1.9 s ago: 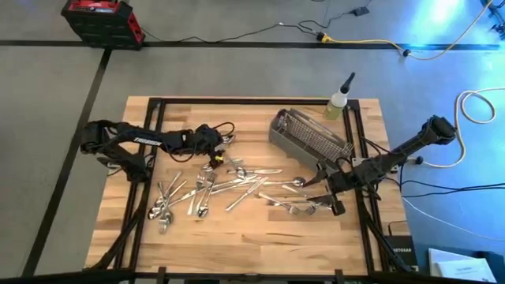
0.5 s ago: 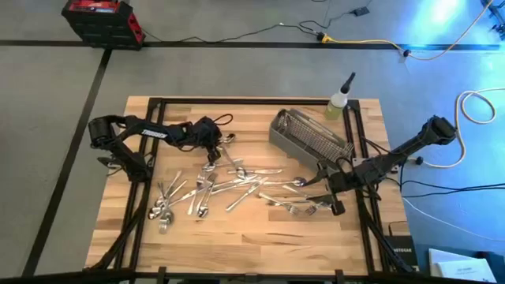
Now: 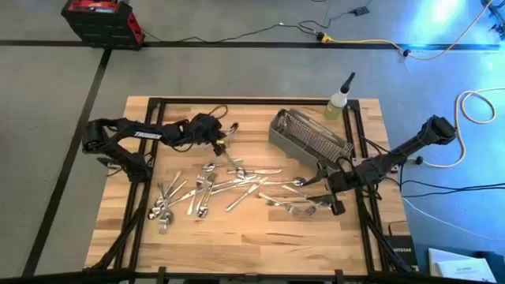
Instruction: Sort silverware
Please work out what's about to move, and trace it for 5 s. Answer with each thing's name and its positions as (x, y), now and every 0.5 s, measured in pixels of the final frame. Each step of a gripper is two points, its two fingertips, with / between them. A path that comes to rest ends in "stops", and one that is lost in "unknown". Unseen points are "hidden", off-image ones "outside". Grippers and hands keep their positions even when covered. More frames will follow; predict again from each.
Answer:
silver spoon: (226, 137) (251, 130) (277, 124) (288, 117) (287, 112) (286, 116) (284, 123) stops
left gripper: (223, 143)/(222, 140) (252, 133)/(251, 130) (281, 123)/(280, 120) (291, 116)/(289, 113) (288, 112)/(286, 109) (287, 114)/(286, 108) (285, 118)/(285, 104) (258, 156)/(259, 145) (234, 170)/(238, 162) (230, 166)/(237, 160) (232, 164)/(235, 162)
right gripper: (303, 185)/(306, 199) (303, 185)/(305, 198) (302, 184)/(305, 197) (302, 184)/(305, 196) (302, 184)/(305, 196) (302, 184)/(305, 196) (302, 184)/(305, 196) (301, 185)/(303, 197) (297, 187)/(299, 200) (294, 189)/(295, 202) (294, 189)/(294, 202)

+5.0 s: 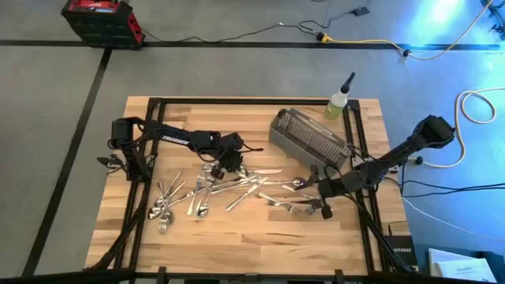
silver spoon: (235, 164) (247, 151) (267, 125) (276, 110) (279, 116) (281, 121) stops
left gripper: (232, 164)/(235, 162) (246, 151)/(248, 150) (269, 124)/(270, 121) (277, 104)/(278, 100) (277, 104)/(278, 97) (276, 104)/(278, 94) (257, 124)/(259, 112) (226, 157)/(227, 146) (214, 165)/(215, 154) (211, 166)/(212, 156) (211, 164)/(211, 157)

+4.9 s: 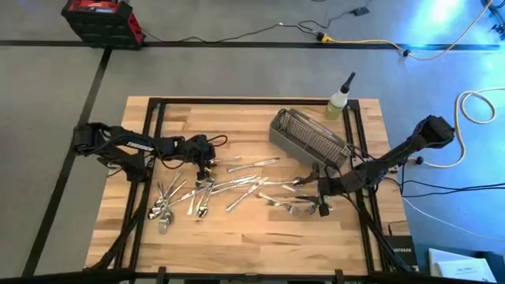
silver spoon: (218, 161) (217, 161) (225, 146) (242, 123) (266, 111) (268, 109) (267, 116) (261, 136) (257, 143) stops
left gripper: (211, 165)/(211, 157) (211, 163)/(211, 159) (221, 148)/(221, 145) (238, 126)/(238, 123) (262, 115)/(262, 112) (272, 117)/(274, 115) (272, 123)/(272, 119) (255, 134)/(249, 128) (241, 119)/(240, 115) (225, 136)/(226, 132) (220, 146)/(221, 143)
right gripper: (294, 185)/(295, 197) (294, 185)/(295, 197) (294, 185)/(295, 197) (294, 185)/(295, 197) (294, 185)/(295, 197) (294, 185)/(295, 197) (294, 185)/(295, 197) (294, 185)/(295, 197) (294, 185)/(295, 197) (282, 169)/(281, 182) (256, 149)/(255, 161)

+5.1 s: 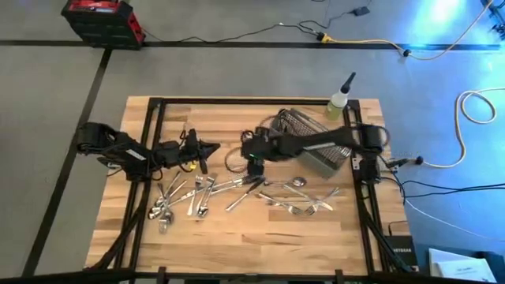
silver spoon: (257, 143) (257, 143) (257, 143) (254, 144) (238, 136) (273, 116) (283, 113) (287, 117) (285, 121) stops
left gripper: (219, 147)/(220, 144) (220, 151)/(221, 148) (220, 151)/(221, 148) (220, 151)/(221, 149) (220, 152)/(221, 150) (220, 154)/(221, 152) (220, 154)/(221, 151) (220, 154)/(221, 151) (220, 155)/(221, 153) (218, 165)/(218, 162) (214, 183)/(210, 180)
right gripper: (251, 145)/(249, 157) (258, 140)/(255, 151) (260, 142)/(257, 150) (256, 143)/(255, 146) (237, 136)/(236, 139) (269, 114)/(269, 117) (282, 110)/(281, 113) (289, 111)/(285, 115) (291, 114)/(280, 122) (282, 132)/(275, 143) (267, 166)/(266, 177)

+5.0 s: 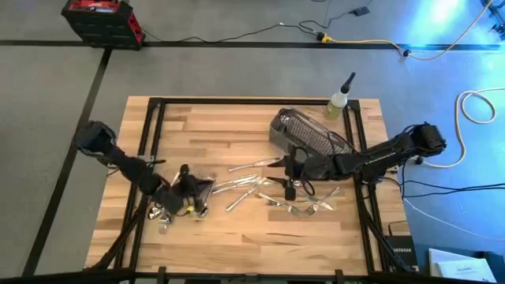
silver fork: (196, 192) (196, 192) (196, 192) (196, 191) (196, 191) (197, 190) (200, 186) (210, 174) (212, 166) (213, 156) (213, 152)
left gripper: (214, 183)/(210, 180) (208, 192)/(195, 188) (207, 191)/(194, 187) (206, 190)/(193, 187) (205, 189)/(193, 186) (200, 189)/(196, 187) (204, 184)/(201, 182) (214, 172)/(212, 171) (219, 160)/(217, 158) (219, 153)/(216, 150) (219, 150)/(216, 148)
right gripper: (267, 166)/(266, 177) (267, 166)/(266, 177) (267, 167)/(266, 179) (268, 168)/(267, 180) (268, 170)/(267, 181) (268, 170)/(267, 181) (266, 167)/(265, 179) (252, 166)/(251, 177) (237, 159)/(233, 167) (234, 149)/(228, 155) (236, 142)/(230, 148)

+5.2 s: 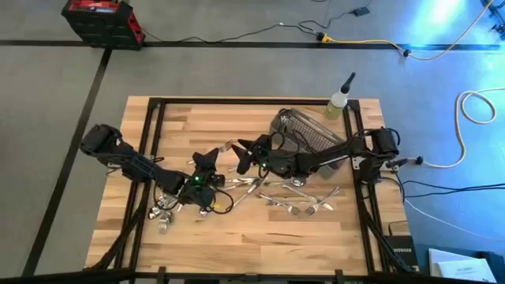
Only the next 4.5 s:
silver fork: (213, 151) (213, 151) (214, 150) (217, 146) (224, 139) (230, 133) (259, 137) (305, 148) (328, 153) (336, 152)
left gripper: (219, 150)/(216, 148) (220, 148)/(211, 147) (222, 145)/(205, 146) (224, 149)/(207, 148) (226, 156)/(213, 152) (229, 164)/(219, 156) (230, 168)/(222, 158) stops
right gripper: (238, 140)/(231, 145) (233, 139)/(229, 143) (229, 138)/(227, 141) (230, 134)/(228, 136) (234, 127)/(233, 129) (239, 120)/(237, 123) (266, 124)/(265, 126) (309, 135)/(308, 137) (334, 139)/(332, 142) (346, 140)/(344, 143)

